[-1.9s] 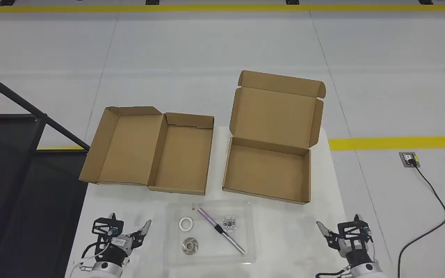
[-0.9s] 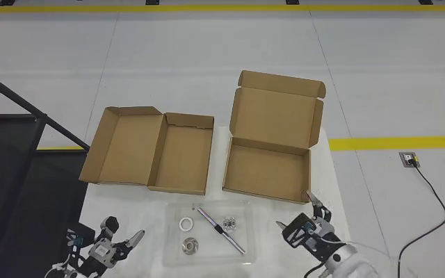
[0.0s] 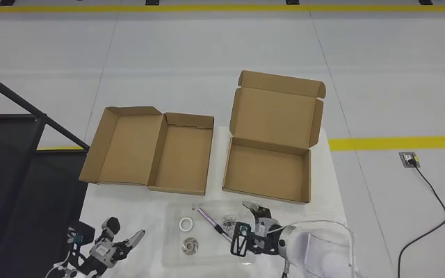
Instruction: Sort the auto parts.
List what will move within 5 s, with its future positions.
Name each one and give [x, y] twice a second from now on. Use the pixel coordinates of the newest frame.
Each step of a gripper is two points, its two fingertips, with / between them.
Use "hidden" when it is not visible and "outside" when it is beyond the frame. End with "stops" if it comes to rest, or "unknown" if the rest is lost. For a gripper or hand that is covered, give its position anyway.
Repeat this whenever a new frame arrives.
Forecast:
round silver slotted hub: [229, 223] [229, 223] [229, 223] hidden hidden [253, 199] [263, 192] [257, 176] [249, 165] stops
right gripper: [234, 240]/[242, 202] [221, 251]/[220, 209] [225, 246]/[222, 208] [225, 238]/[222, 209] [227, 231]/[225, 215] [246, 211]/[250, 196] [259, 199]/[264, 184] [253, 183]/[259, 169] [246, 172]/[253, 158] stops

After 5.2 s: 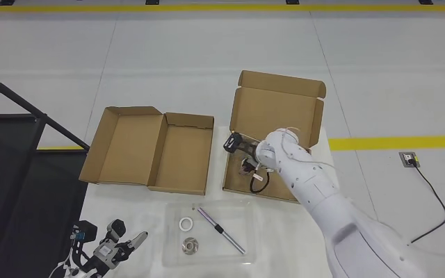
right gripper: [241, 172]/[254, 154] [225, 177]/[237, 147] [223, 193]/[234, 157] [212, 209]/[224, 172] [197, 225]/[211, 186] [184, 240]/[199, 201] [189, 246]/[205, 215] [202, 242]/[216, 219] [210, 238]/[221, 219] [213, 236]/[222, 221] [216, 233]/[222, 225]

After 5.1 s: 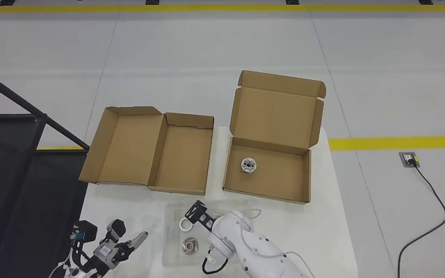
metal rod with black band: hidden hidden hidden [228, 202] [250, 187] [281, 167] [285, 163] [286, 164] [286, 168] [285, 172] [284, 174]
right gripper: [216, 232]/[222, 226] [216, 231]/[221, 227] [218, 213]/[223, 208] [221, 201]/[227, 196] [243, 187]/[250, 182] [275, 167]/[281, 163] [280, 164]/[286, 160] [279, 163]/[286, 159] [279, 168]/[285, 163] [278, 172]/[284, 166] [268, 174]/[277, 160]

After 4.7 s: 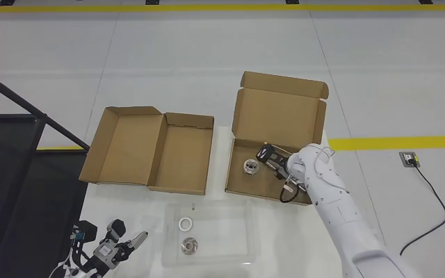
left gripper: [113, 223]/[147, 232] [113, 223]/[147, 232] [113, 223]/[147, 232] [111, 223]/[144, 231] [105, 221]/[138, 228] [99, 220]/[132, 226] [99, 220]/[132, 225] [100, 220]/[133, 225] [102, 220]/[135, 225] stops
right gripper: [278, 174]/[284, 167] [261, 174]/[272, 155] [246, 177]/[262, 147] [233, 186]/[247, 152] [213, 201]/[219, 167] [193, 216]/[191, 182] [187, 232]/[179, 197] [180, 238]/[169, 204] [178, 239]/[165, 206] [181, 251]/[166, 219] [184, 244]/[173, 218]

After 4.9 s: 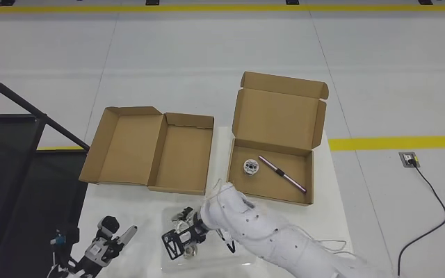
silver metal ring: [184, 229] [183, 227] [182, 223] [182, 221] [181, 219] [180, 218] [177, 218] [174, 219] [178, 213] [191, 187] [196, 172]
right gripper: [184, 245]/[172, 219] [184, 236]/[177, 216] [183, 231]/[174, 213] [182, 228]/[173, 212] [183, 227]/[174, 212] [183, 225]/[174, 212] [180, 225]/[170, 213] [177, 226]/[167, 214] [181, 220]/[171, 207] [191, 194]/[186, 179] [196, 181]/[195, 165]

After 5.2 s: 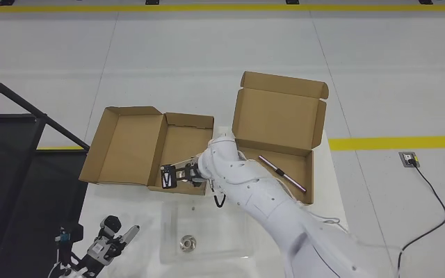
silver metal ring: [195, 173] [194, 176] [193, 179] [193, 180] [200, 177] [199, 182] [201, 184] [201, 188] [201, 190] hidden hidden
right gripper: [195, 181]/[194, 165] [194, 184]/[193, 168] [193, 186]/[192, 171] [193, 187]/[193, 172] [200, 184]/[200, 170] [198, 189]/[198, 174] [202, 192]/[201, 177] [200, 192]/[201, 166] [191, 196]/[189, 164] [173, 205]/[162, 174] [167, 215]/[152, 181]

